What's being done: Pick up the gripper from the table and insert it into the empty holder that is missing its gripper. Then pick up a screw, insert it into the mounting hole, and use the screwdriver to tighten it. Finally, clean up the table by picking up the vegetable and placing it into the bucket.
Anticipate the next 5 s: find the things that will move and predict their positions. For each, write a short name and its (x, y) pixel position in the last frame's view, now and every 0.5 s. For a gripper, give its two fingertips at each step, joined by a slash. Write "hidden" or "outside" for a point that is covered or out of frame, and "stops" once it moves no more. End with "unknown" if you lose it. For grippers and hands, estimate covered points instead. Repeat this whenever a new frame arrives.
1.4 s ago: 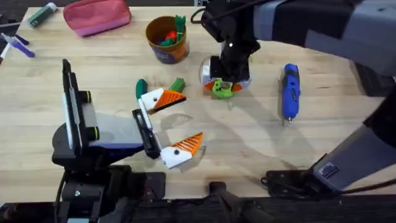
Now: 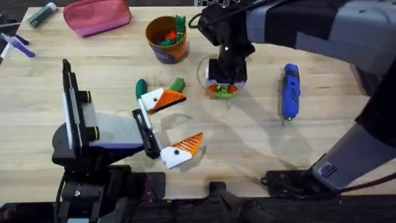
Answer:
right gripper: (215, 92)/(228, 93) (216, 92)/(226, 93) (218, 92)/(224, 92) (220, 92)/(222, 92) (220, 92)/(222, 93) (220, 92)/(222, 92) (220, 91)/(223, 91) (218, 88)/(221, 89) (219, 75)/(221, 76) (220, 60)/(223, 60) (221, 56)/(223, 56)

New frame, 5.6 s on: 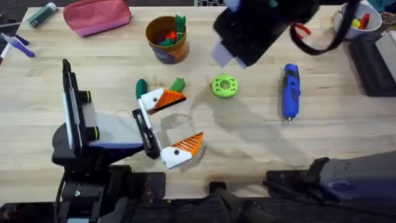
right gripper: (222, 55)/(224, 53) (199, 67)/(201, 66) (177, 80)/(179, 78) (162, 88)/(163, 86) (157, 92)/(158, 90) (156, 95)/(156, 93) (155, 97)/(155, 95) (155, 98)/(155, 96) stops

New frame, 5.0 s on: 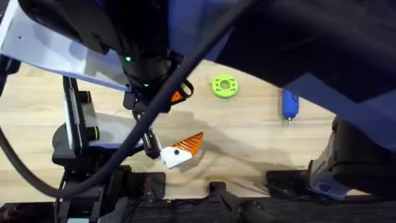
small black screw: hidden hidden (155, 100) (155, 100) (155, 100) (155, 100) (155, 100) (155, 100) (160, 111) (163, 117) (163, 117)
left gripper: (186, 98)/(203, 132) (187, 98)/(203, 133) (187, 98)/(204, 133) (187, 98)/(204, 133) (187, 98)/(204, 133) (187, 98)/(204, 133) (187, 98)/(204, 133) (187, 98)/(204, 133) (192, 108)/(198, 122) (194, 114)/(195, 116) (194, 114)/(195, 116)
right gripper: (155, 100)/(155, 98) (153, 110)/(159, 84) (162, 101)/(179, 70) (190, 74)/(225, 45) (234, 75)/(278, 58) (276, 84)/(320, 87) (287, 82)/(328, 92) (282, 79)/(320, 88) (282, 75)/(320, 85) (281, 72)/(317, 81) (280, 74)/(313, 81)

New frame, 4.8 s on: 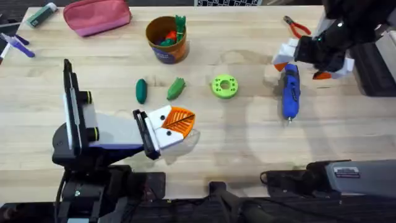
blue electric screwdriver: (291, 92) (291, 92) (291, 92) (291, 92) (291, 92) (291, 92) (291, 92) (291, 87) (288, 61) (265, 26) (232, 9)
right gripper: (279, 71)/(313, 79) (280, 79)/(314, 85) (276, 81)/(307, 84) (275, 84)/(306, 85) (273, 87)/(306, 86) (275, 87)/(301, 87) (283, 87)/(298, 88) (284, 82)/(299, 83) (279, 52)/(297, 53) (271, 18)/(291, 20) outside

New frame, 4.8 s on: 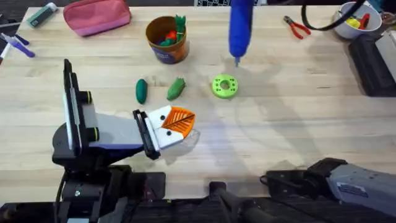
blue electric screwdriver: (242, 12) (217, 6) (195, 5) (189, 21) (182, 32) (162, 40) (146, 51) (134, 63) (133, 67) (133, 70) (133, 72)
right gripper: outside outside outside outside (168, 23)/(173, 8) (150, 50)/(156, 26) (137, 75)/(142, 46) (129, 92)/(132, 58) (129, 92)/(132, 60) stops

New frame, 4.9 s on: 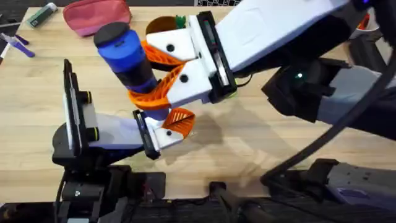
blue electric screwdriver: (133, 72) (132, 73) (132, 74) (132, 55) (132, 31) (220, 31) (255, 45) (272, 61) (268, 73) stops
right gripper: (128, 93)/(131, 63) (127, 93)/(131, 63) (127, 93)/(130, 64) (113, 57)/(121, 36) (96, 12)/(110, 0) (195, 13)/(208, 4) (235, 40)/(244, 28) (257, 67)/(262, 54) (253, 81)/(257, 66) (246, 78)/(257, 53) (232, 30)/(257, 0)

